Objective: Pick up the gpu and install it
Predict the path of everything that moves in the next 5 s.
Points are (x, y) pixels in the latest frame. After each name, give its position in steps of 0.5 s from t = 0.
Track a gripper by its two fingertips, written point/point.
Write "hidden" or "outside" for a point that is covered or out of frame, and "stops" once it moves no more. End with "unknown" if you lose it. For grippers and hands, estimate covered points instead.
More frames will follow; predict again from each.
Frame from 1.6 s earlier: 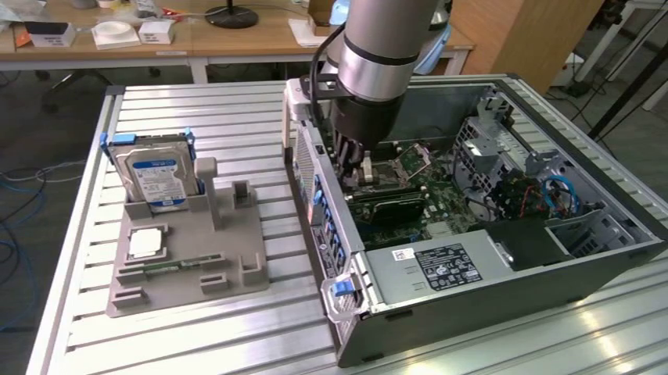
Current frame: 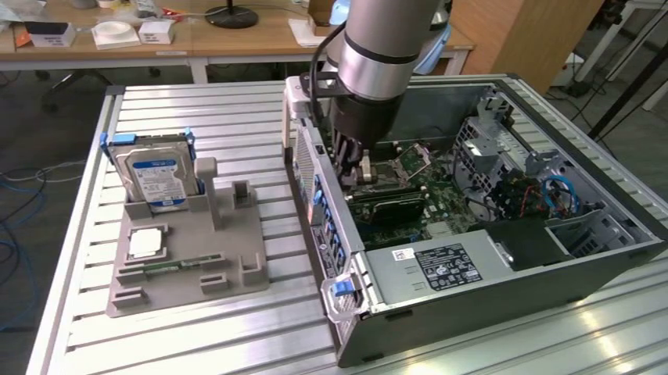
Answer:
gripper: (340, 189)/(340, 189) (341, 188)/(341, 188) (341, 189)/(341, 189) (340, 190)/(340, 190) (340, 192)/(340, 192) (340, 193)/(340, 194) (347, 193)/(347, 193) (361, 190)/(361, 191) (376, 191)/(376, 191) (388, 194)/(389, 194) (398, 196)/(398, 196)

